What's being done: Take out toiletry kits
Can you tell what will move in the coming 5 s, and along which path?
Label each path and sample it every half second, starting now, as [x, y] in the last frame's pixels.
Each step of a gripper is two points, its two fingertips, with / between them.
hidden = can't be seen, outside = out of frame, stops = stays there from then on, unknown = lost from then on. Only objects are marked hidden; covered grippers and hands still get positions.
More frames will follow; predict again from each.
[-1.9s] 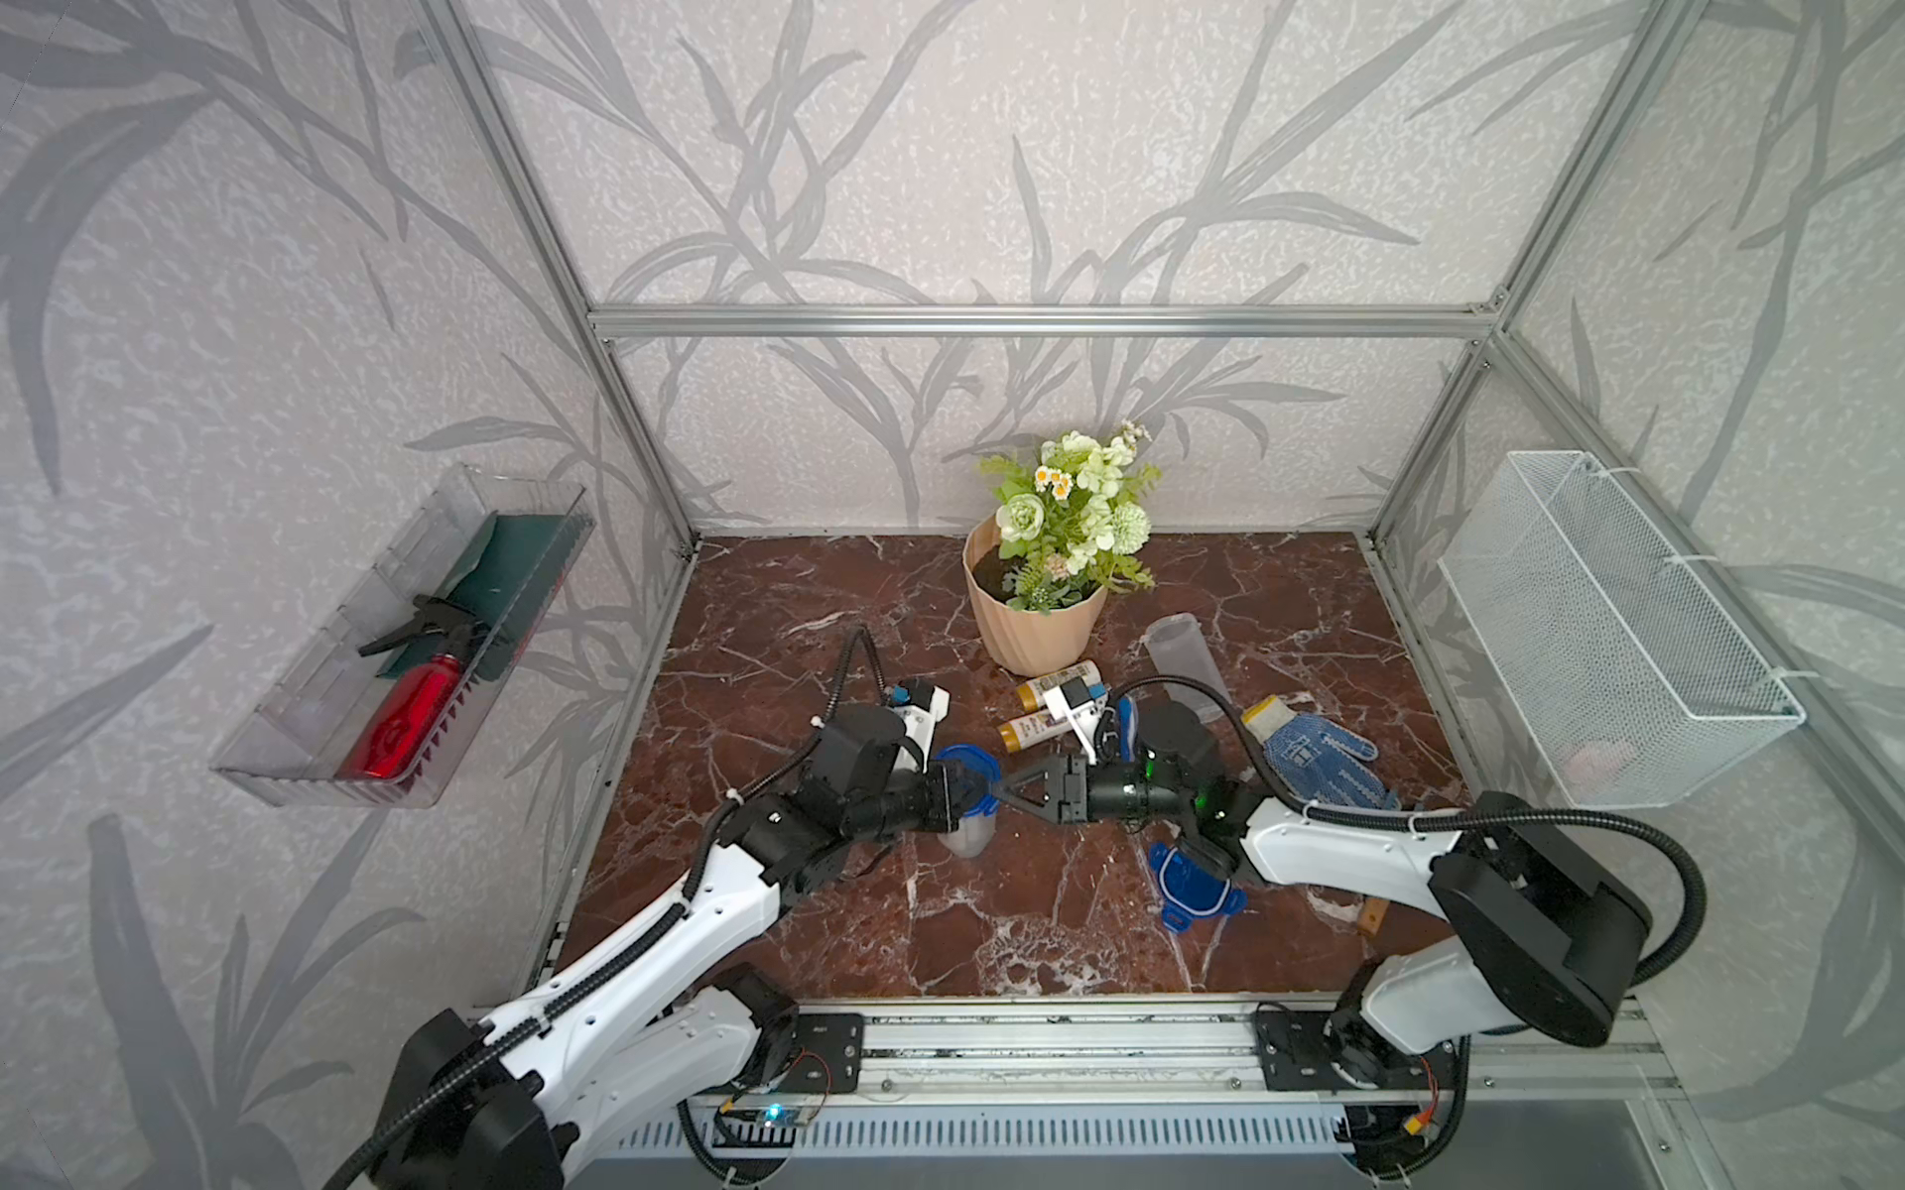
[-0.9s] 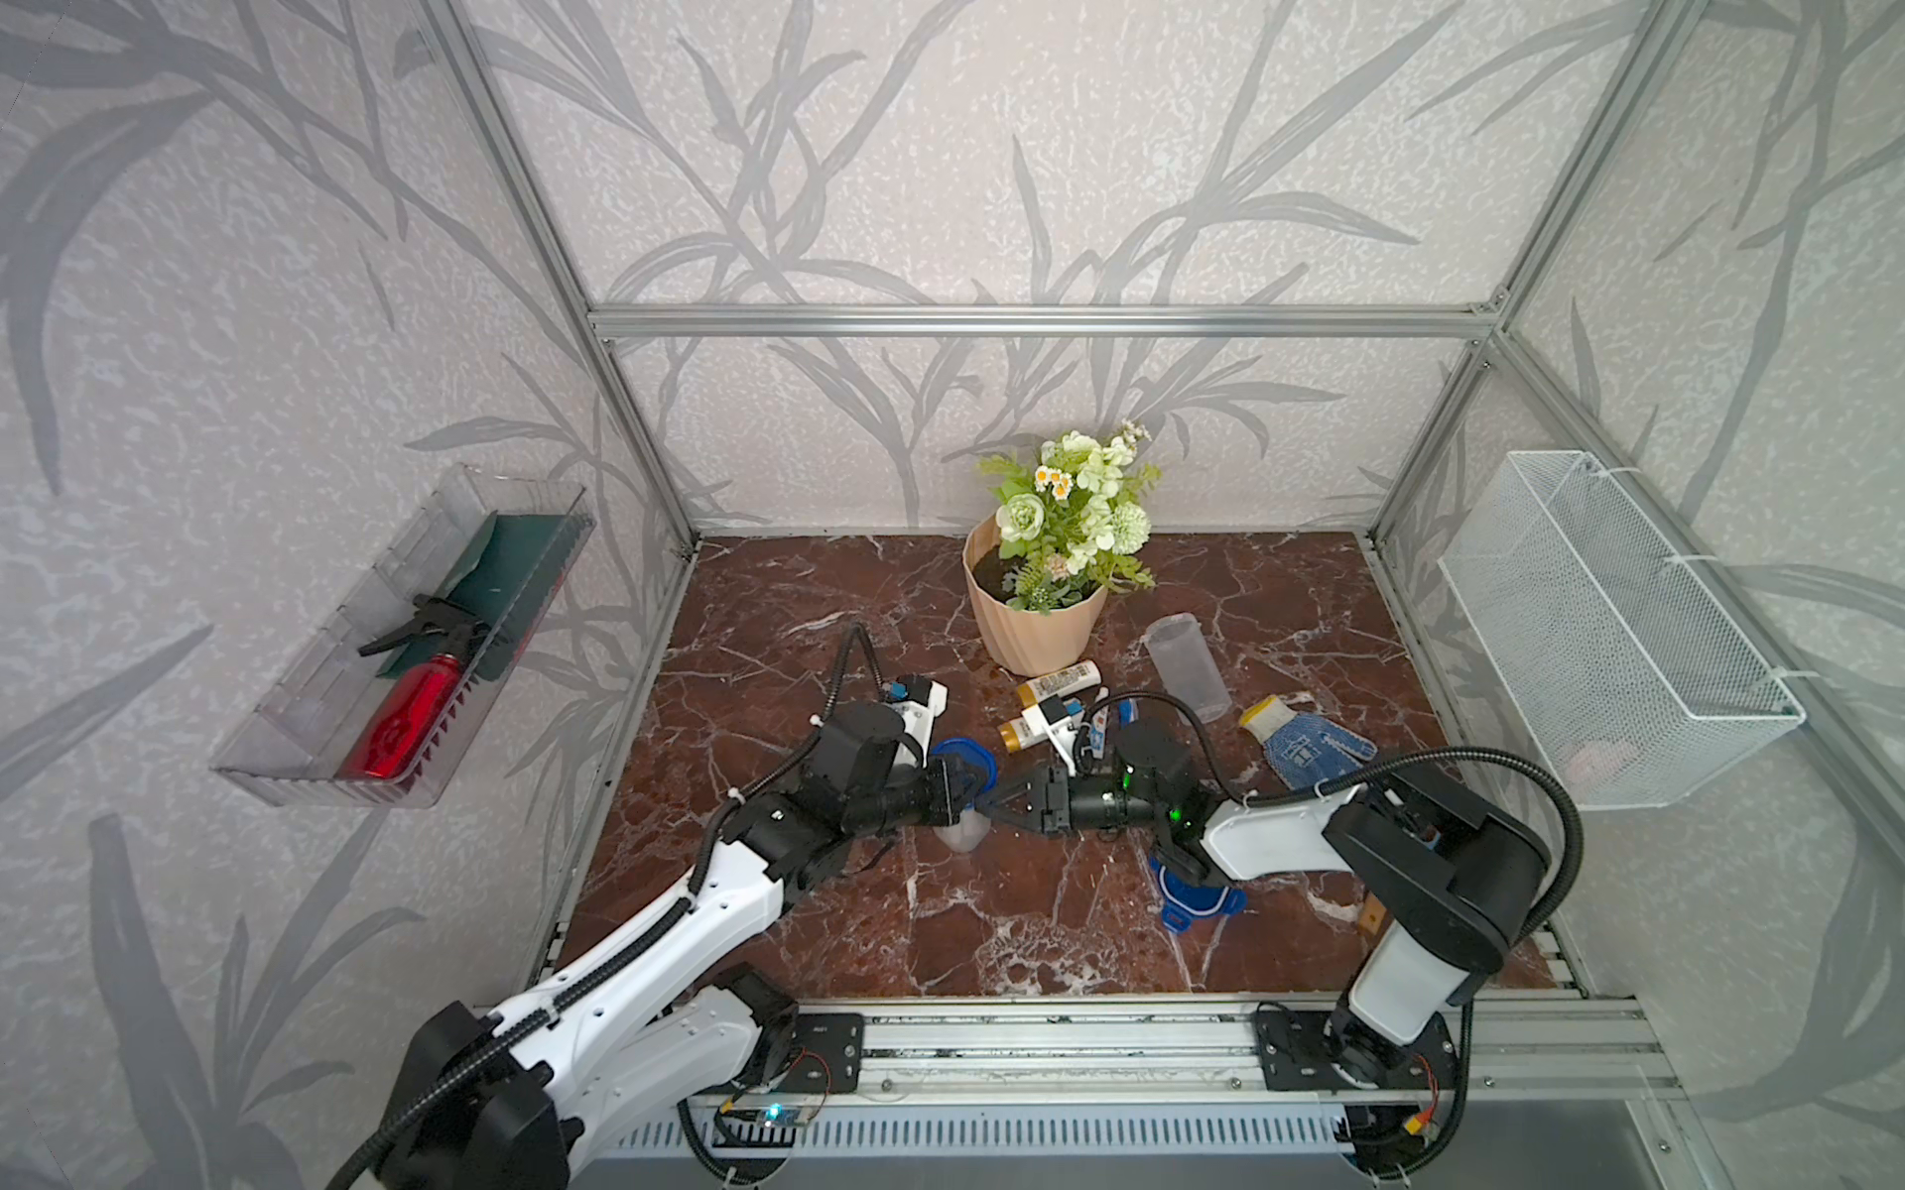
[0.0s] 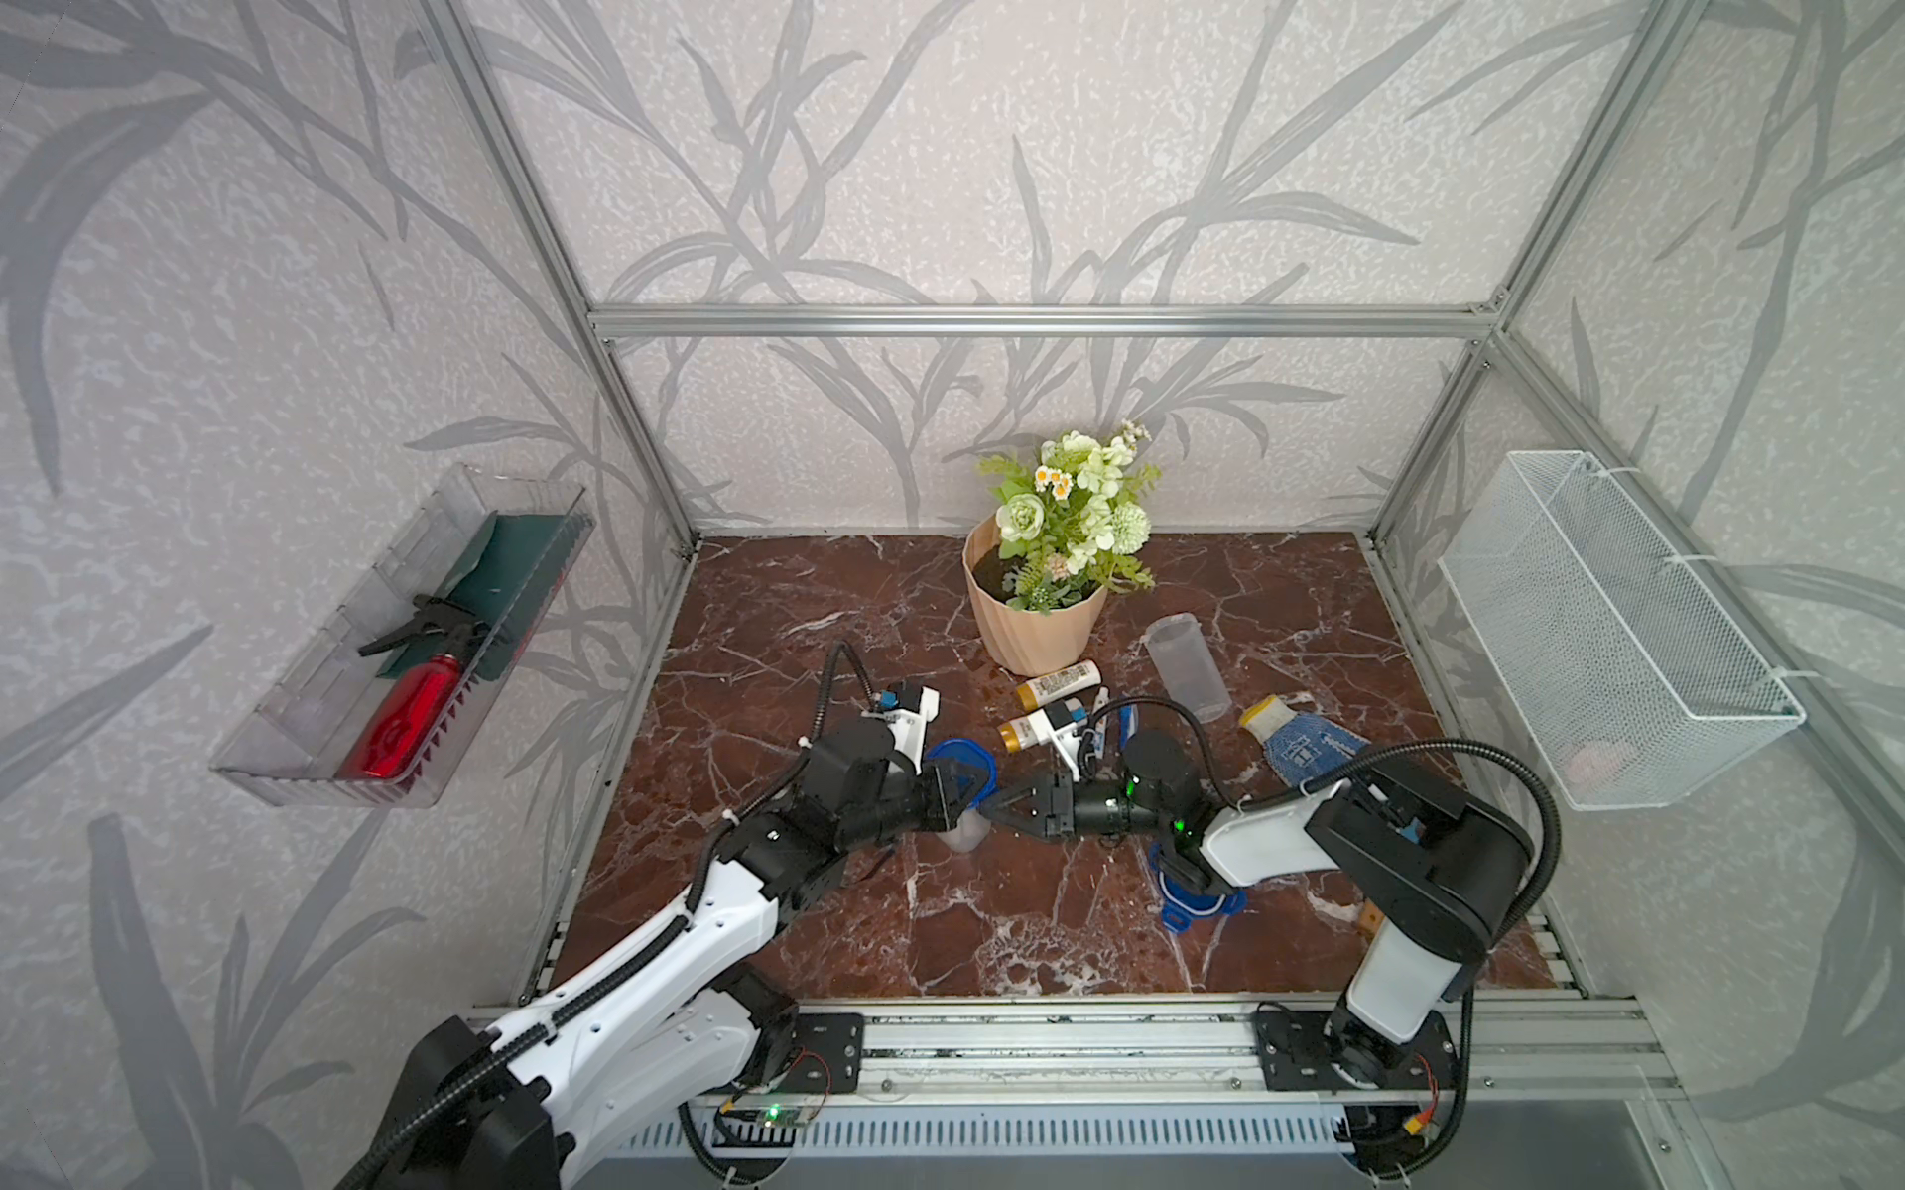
right gripper: [979, 815]/[979, 803] [987, 801]/[987, 789] [1012, 791]/[1012, 778] [1021, 805]/[1019, 789] [1011, 823]/[1009, 806] [1008, 818]/[1007, 804] [999, 810]/[999, 797] [983, 796]/[983, 782] stops

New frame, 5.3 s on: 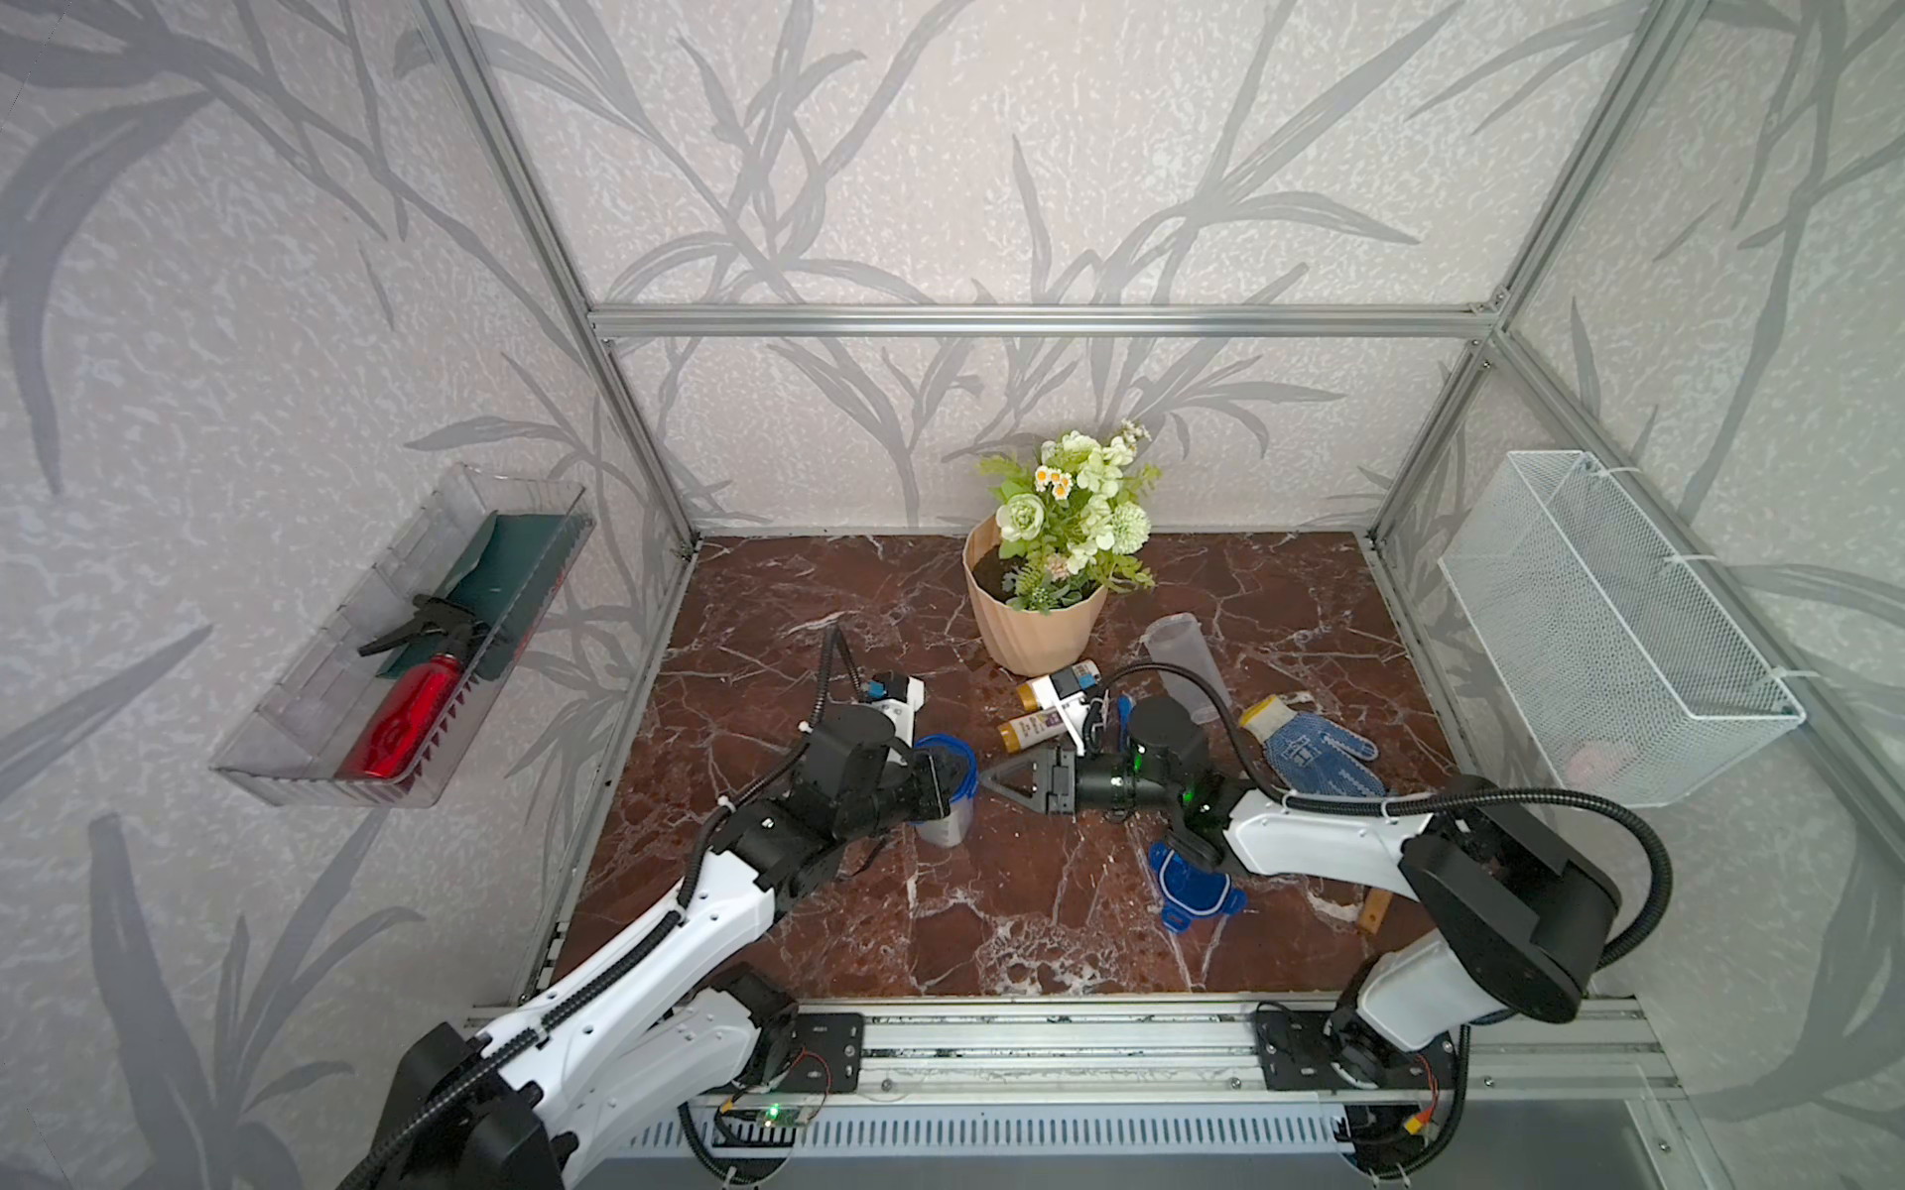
clear plastic container with toiletries: [944, 800] [944, 800] [938, 798] [938, 795] [938, 791] [938, 792] [938, 795] [941, 797] [953, 789] [981, 783] [998, 775]
blue clip-on lid: [941, 768] [941, 768] [935, 762] [935, 759] [935, 759] [938, 759] [938, 771] [937, 774] [939, 777] [961, 771] [977, 750]

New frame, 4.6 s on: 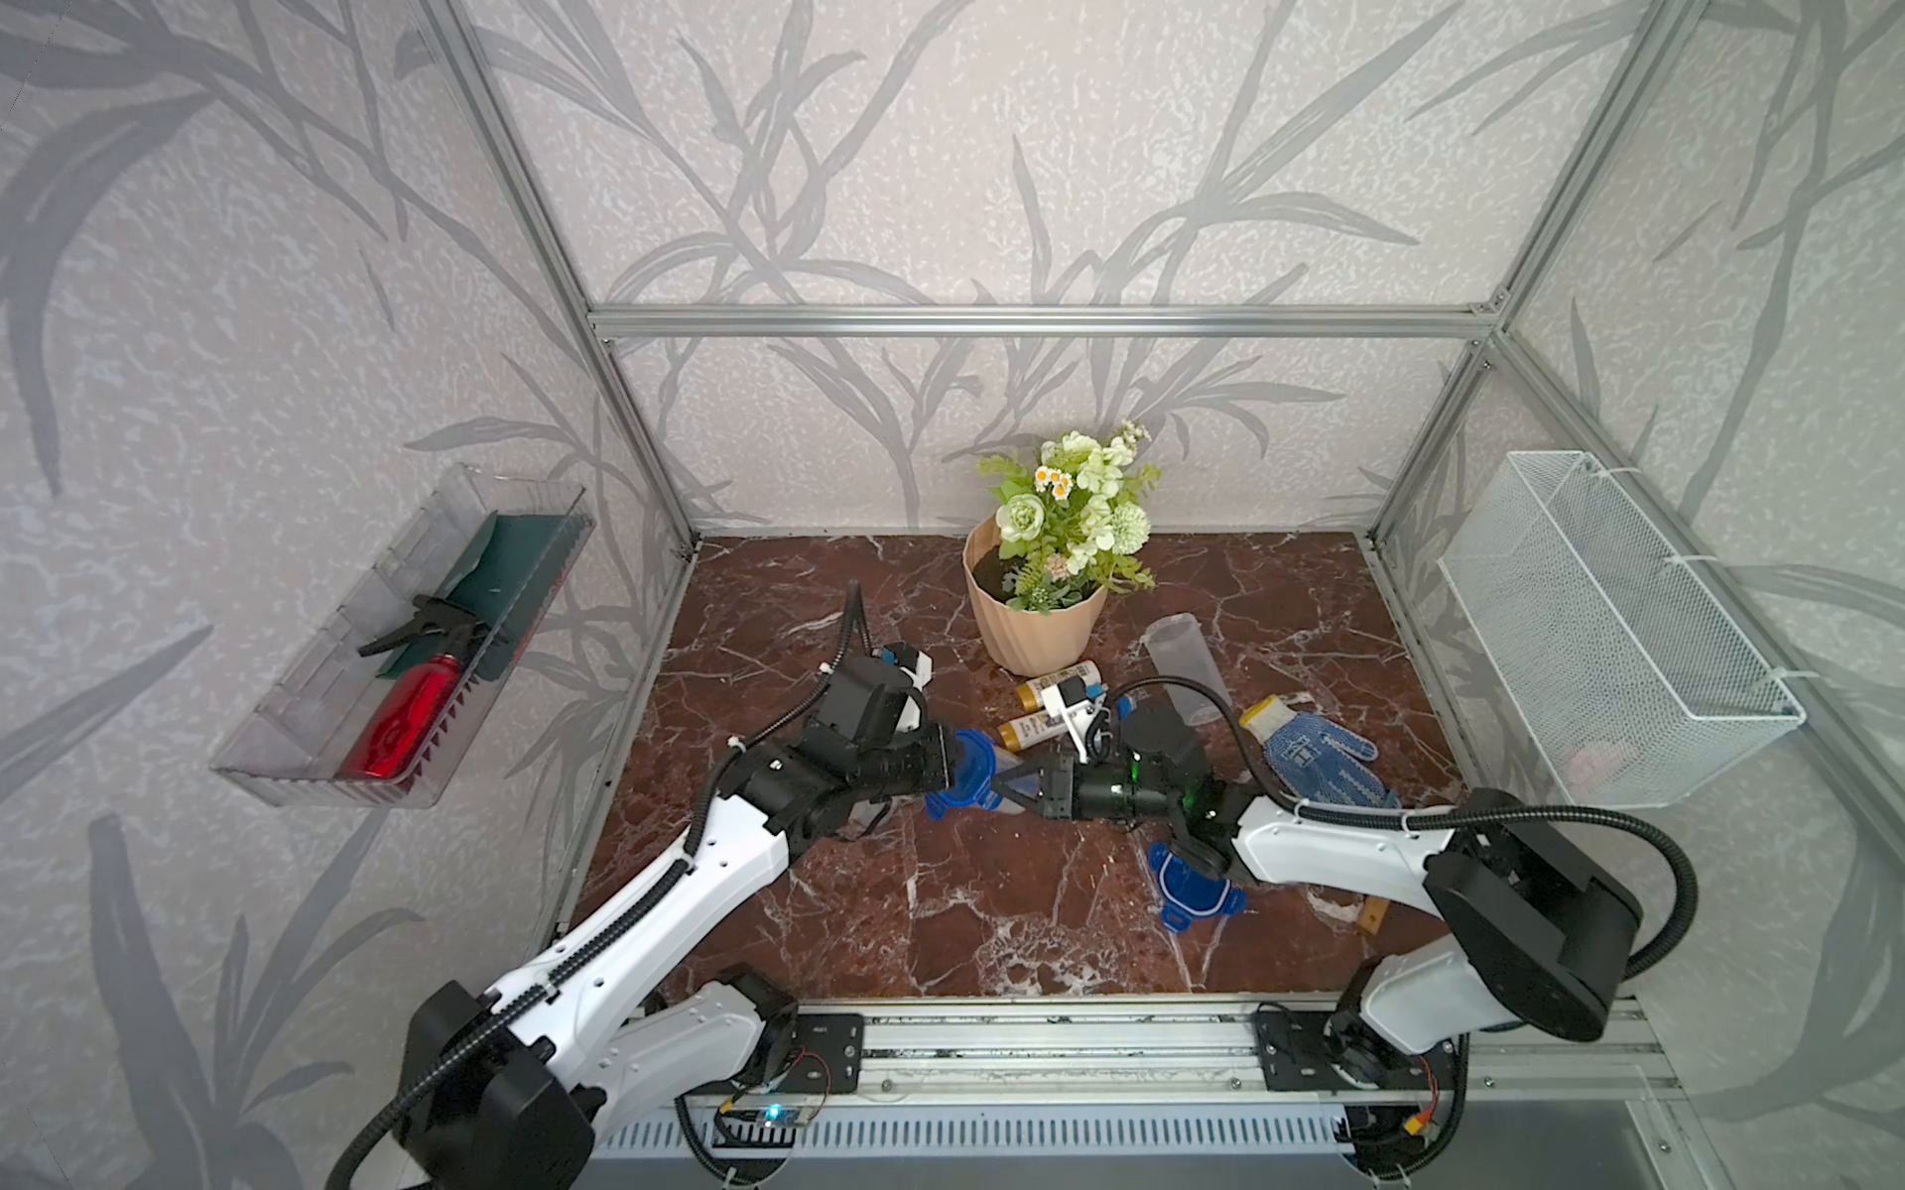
blue clip-on lid: [964, 771] [979, 747] [1000, 750] [1024, 744] [1024, 747] [1024, 747] [1015, 738] stops
left gripper: [964, 773]/[964, 741] [967, 771]/[967, 741] [982, 771]/[979, 741] [1000, 765]/[997, 738] [1009, 779]/[1009, 750] [1018, 797]/[1018, 773] [1000, 776]/[1000, 753] [979, 762]/[979, 735] [1021, 750]/[1021, 720] stops
right gripper: [997, 794]/[997, 771] [1003, 782]/[1015, 756] [1030, 791]/[1045, 768] [1036, 785]/[1054, 765] [1107, 759]/[1113, 741] [1063, 753]/[1063, 726] [1045, 744]/[1045, 717] [1077, 747]/[1081, 732] [1042, 753]/[1045, 741] stops

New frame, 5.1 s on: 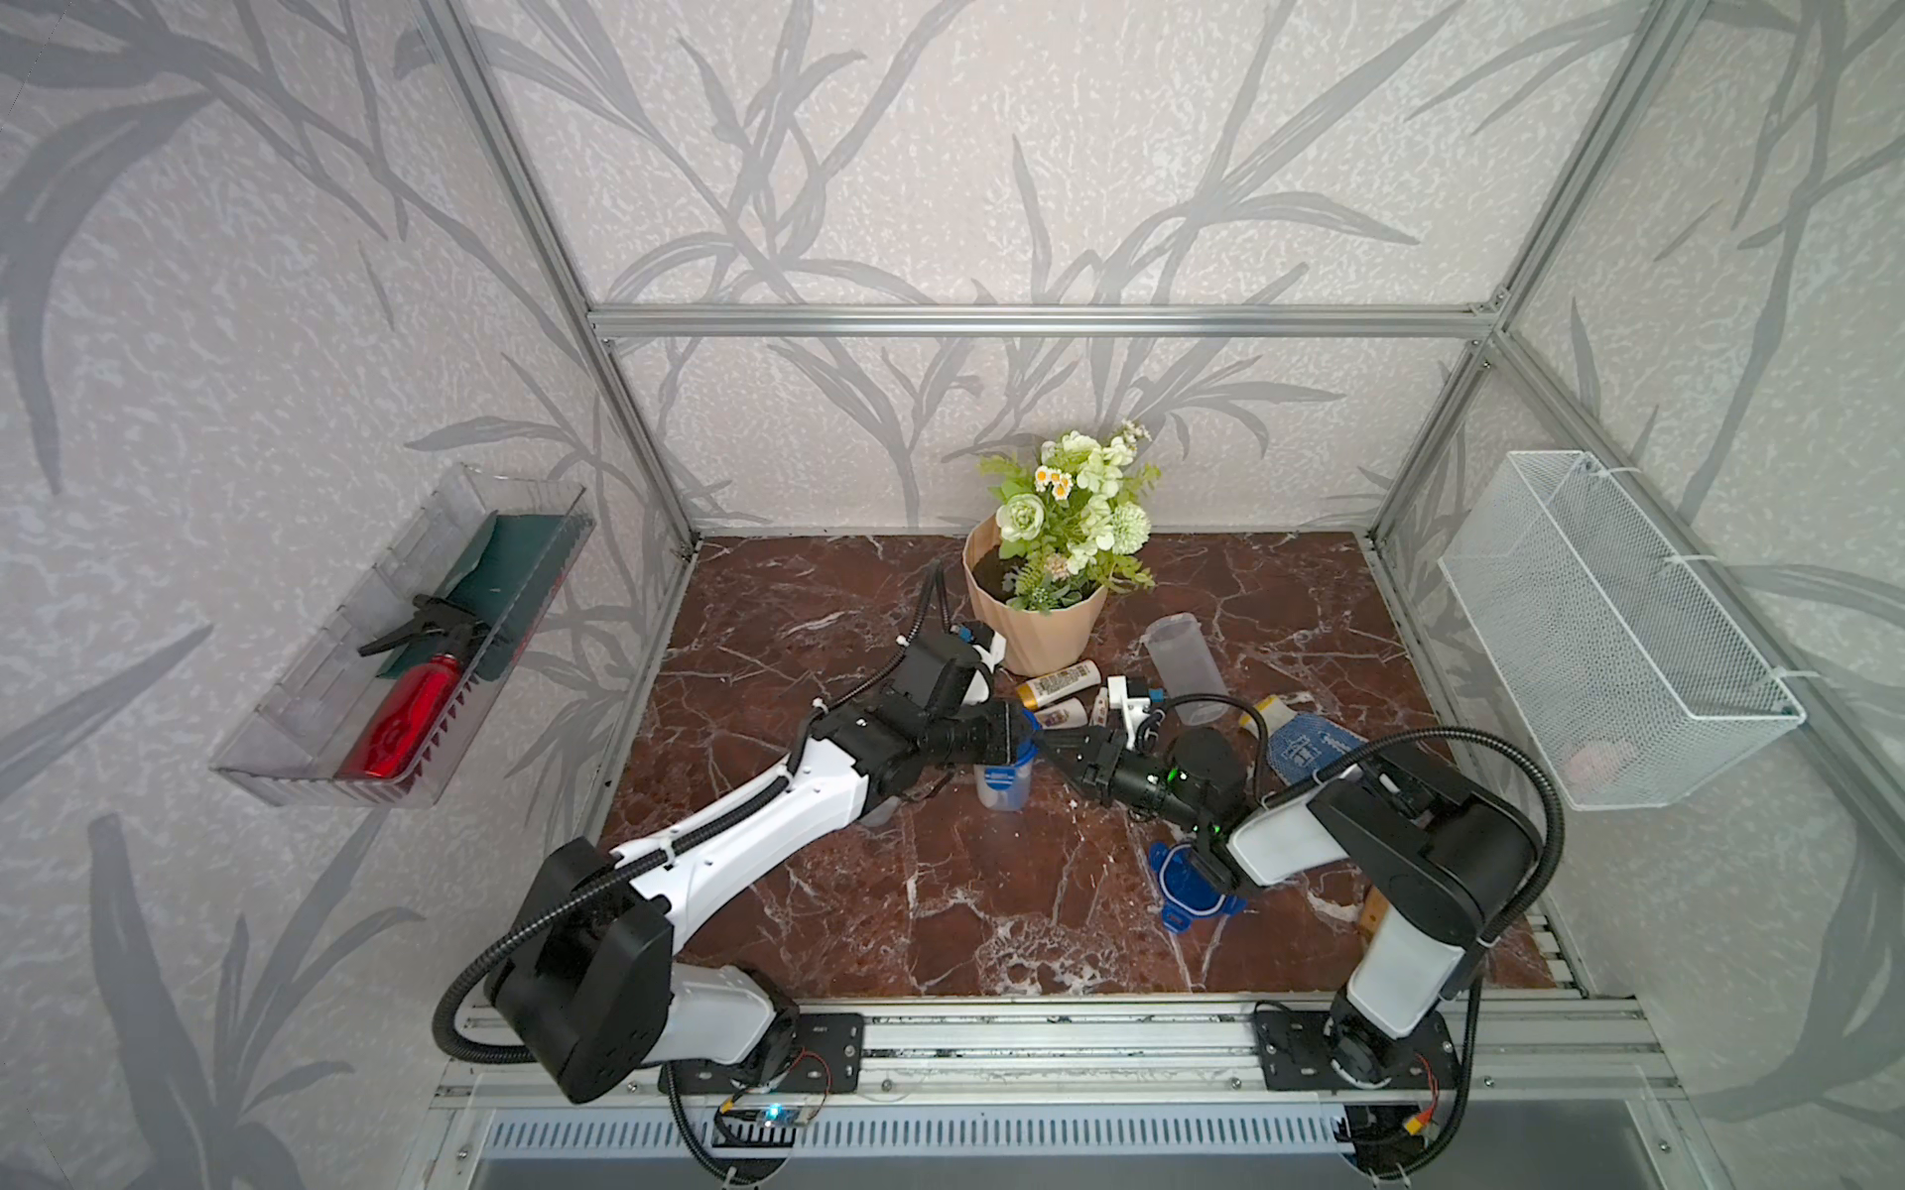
clear plastic container with toiletries: [1003, 765] [999, 763] [994, 762] [994, 762] [993, 763] [981, 773] [970, 782] stops
blue clip-on lid: [1003, 738] [999, 737] [994, 735] [996, 735] [994, 738] [980, 746] [967, 754] stops
left gripper: [1027, 747]/[1027, 717] [1023, 744]/[1021, 714] [1020, 741]/[1017, 711] [1023, 727]/[1019, 698] [1022, 717]/[1021, 687] [1014, 726]/[1014, 696] [1005, 739]/[1005, 708] [999, 752]/[999, 719] [995, 758]/[995, 724] [990, 765]/[989, 729] [988, 771]/[985, 736]
right gripper: [1033, 744]/[1036, 732] [1035, 740]/[1037, 728] [1033, 726]/[1036, 715] [1048, 724]/[1049, 713] [1047, 737]/[1047, 723] [1019, 765]/[1019, 750] [1010, 782]/[1010, 768] [1010, 764]/[1010, 752] [994, 756]/[994, 744] stops

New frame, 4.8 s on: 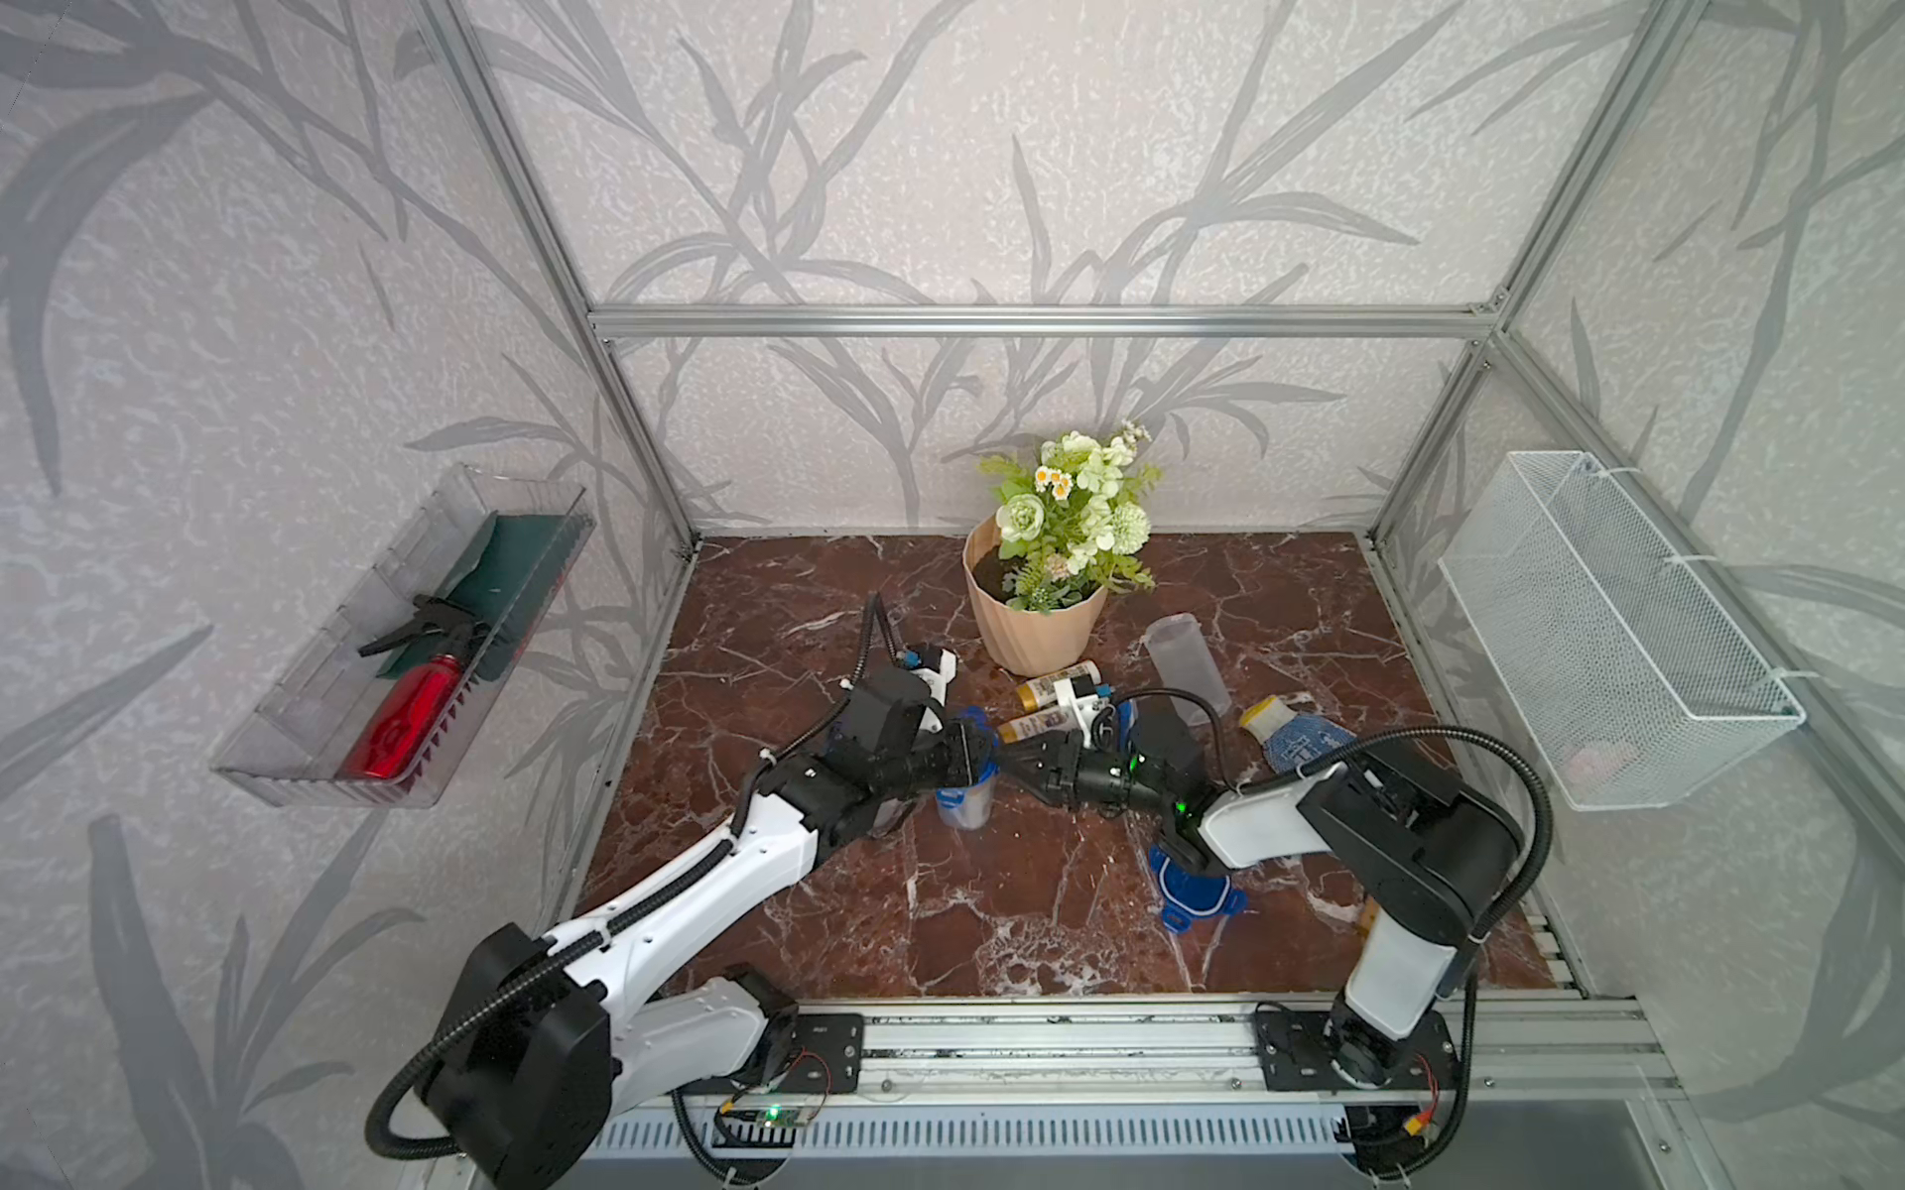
blue clip-on lid: [961, 753] [963, 751] [964, 749] [963, 748] [961, 747] [958, 750] [958, 752] [956, 760] [961, 779] [1091, 770] [1196, 780]
right gripper: [994, 759]/[994, 747] [997, 760]/[999, 748] [1001, 760]/[1003, 748] [1004, 751]/[1005, 739] [1001, 741]/[1001, 729] [973, 726]/[973, 714] [968, 716]/[971, 702] [955, 709]/[956, 694] [940, 734]/[940, 719] [1093, 753]/[1093, 736] [1176, 766]/[1173, 748]

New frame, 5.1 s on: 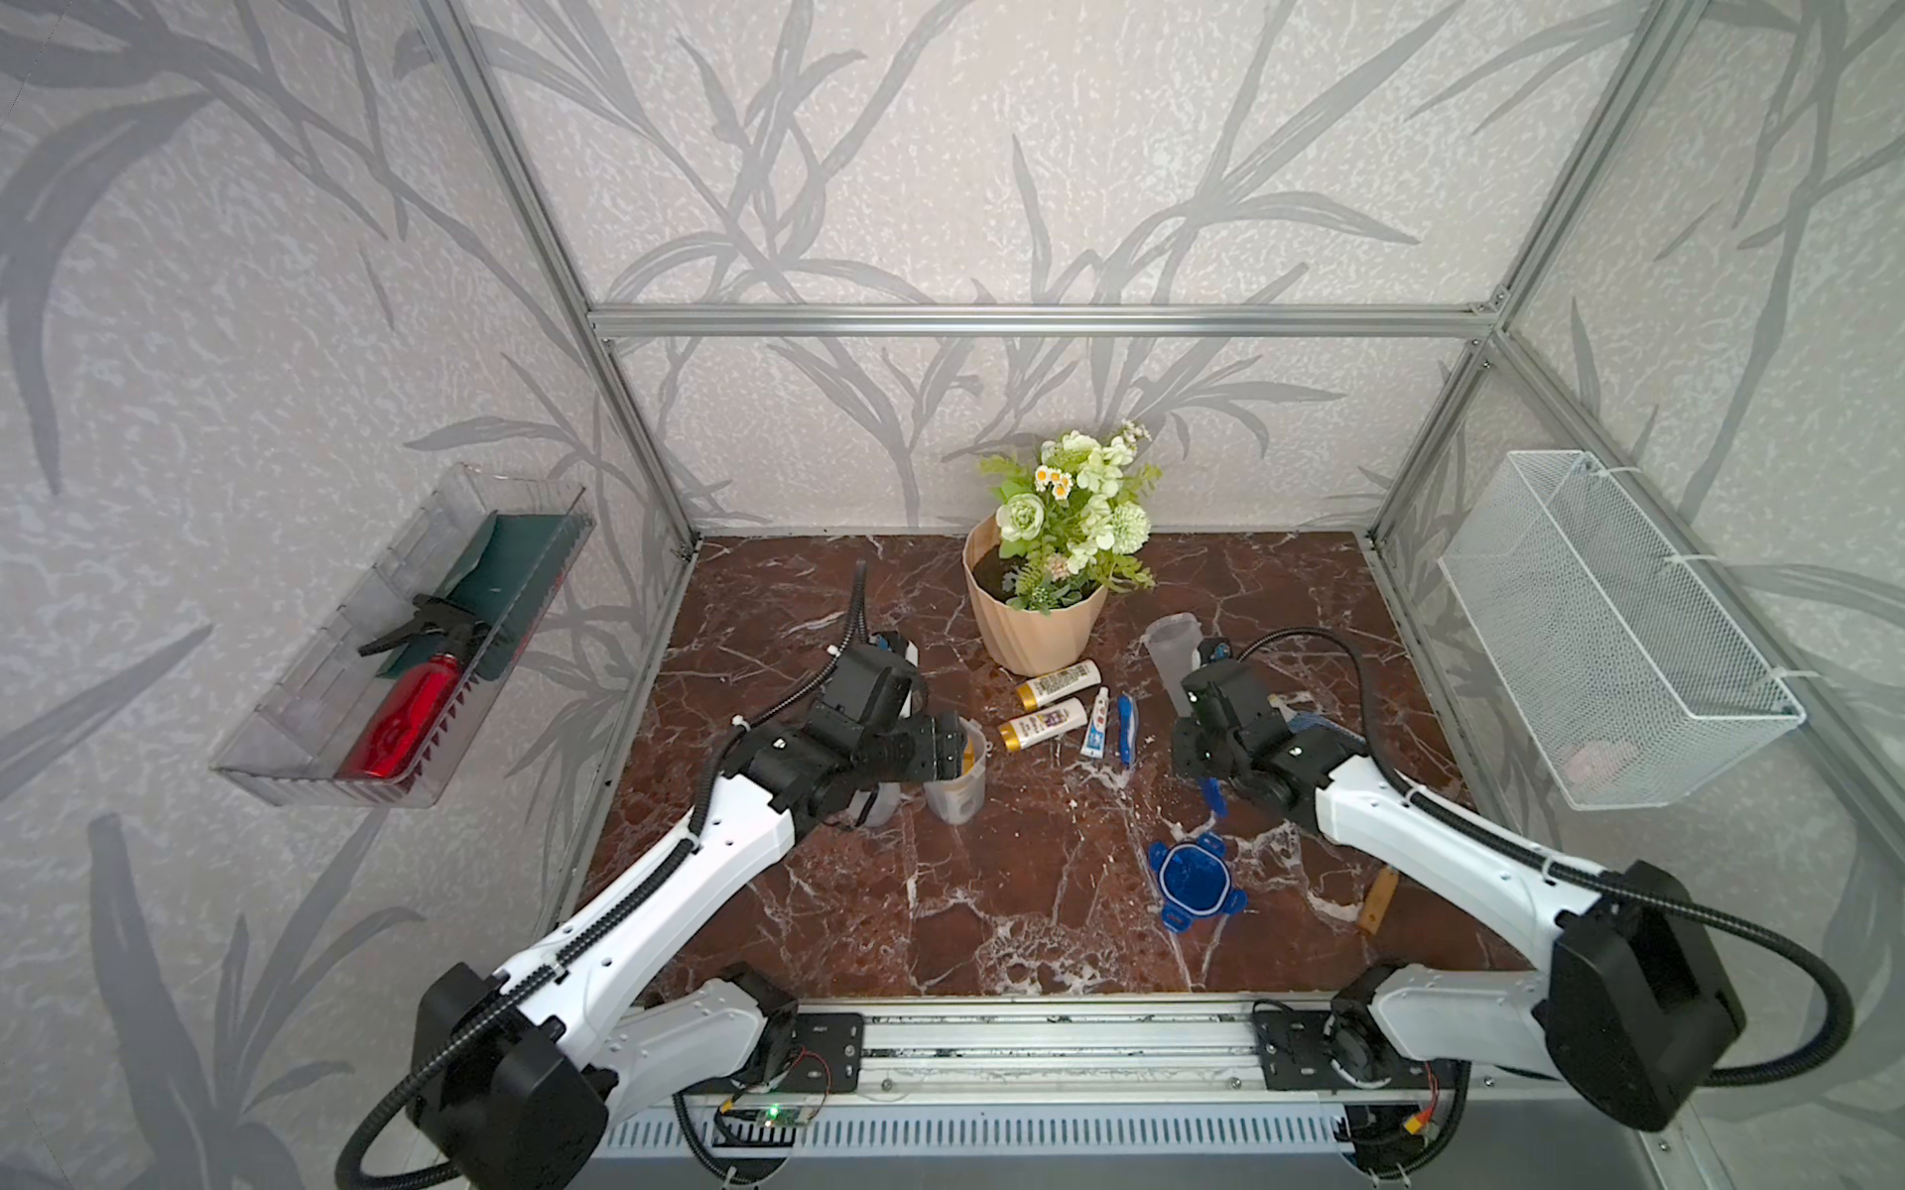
clear plastic container with toiletries: [956, 779] [956, 779] [956, 779] [956, 779] [956, 779] [970, 785] [1000, 797] [1035, 808] [1065, 805] [1081, 803] [1083, 801]
left gripper: [973, 765]/[973, 732] [973, 765]/[973, 732] [982, 768]/[982, 735] [970, 782]/[970, 750] [970, 785]/[970, 750] [983, 784]/[986, 752] [1000, 787]/[1004, 762] [1018, 795]/[1022, 774] [1038, 789]/[1038, 775] [1052, 784]/[1052, 773] [1050, 780]/[1049, 766]
right gripper: [1185, 768]/[1182, 750] [1168, 765]/[1165, 744] [1104, 738]/[1104, 717] [964, 753]/[964, 735] [967, 755]/[967, 737] [986, 762]/[985, 742] [1011, 776]/[1008, 753] [1040, 799]/[1046, 772] [1080, 832]/[1107, 791] [1086, 854]/[1118, 797] [1089, 851]/[1119, 795]

